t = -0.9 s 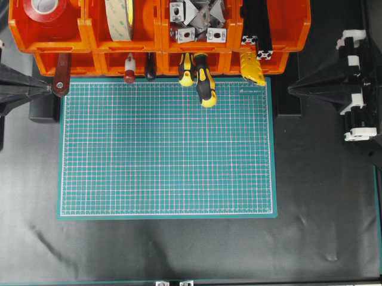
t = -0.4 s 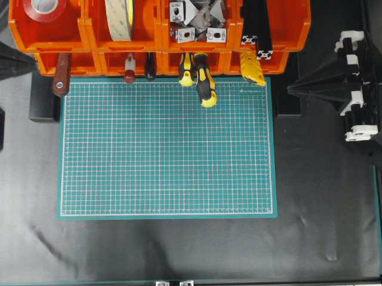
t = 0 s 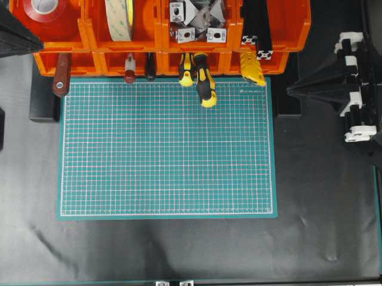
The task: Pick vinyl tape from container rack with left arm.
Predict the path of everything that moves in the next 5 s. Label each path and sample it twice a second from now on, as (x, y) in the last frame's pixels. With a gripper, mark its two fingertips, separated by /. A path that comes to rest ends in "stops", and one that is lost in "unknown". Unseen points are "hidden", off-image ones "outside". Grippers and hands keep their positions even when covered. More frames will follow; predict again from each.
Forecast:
red vinyl tape roll: (45, 5) (45, 5) (45, 5) (45, 5) (44, 4) hidden (109, 116) (134, 142) (148, 149) (155, 149) (156, 152)
robot's left gripper: (45, 43)/(45, 48) outside/(59, 49) outside/(56, 44) (54, 6)/(56, 51) (55, 6)/(57, 35) outside/(55, 3) (92, 101)/(87, 120) (145, 159)/(139, 172) (154, 156)/(149, 168) (160, 158)/(155, 170) (167, 145)/(153, 184)
robot's right gripper: (294, 91)/(293, 84) (295, 94)/(295, 86) (296, 94)/(295, 87) (296, 94)/(295, 87) (297, 93)/(296, 86) (309, 88)/(308, 81) (311, 87)/(310, 80) (316, 85)/(315, 77) (321, 84)/(319, 76) stops

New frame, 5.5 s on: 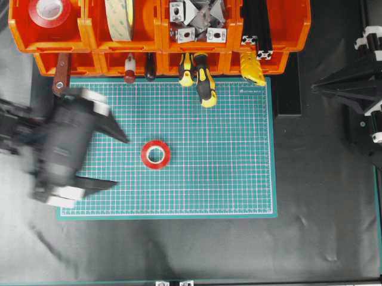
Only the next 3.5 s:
robot's left gripper: (126, 137)/(113, 185) (29, 104)/(9, 160) outside outside outside (1, 71)/outside (11, 79)/outside (8, 81)/outside
robot's right gripper: (324, 88)/(322, 80) (324, 87)/(323, 79) (320, 89)/(318, 81) (321, 94)/(319, 86) (321, 94)/(319, 86) (320, 94)/(319, 86) (315, 99)/(313, 91) (313, 100)/(312, 92)

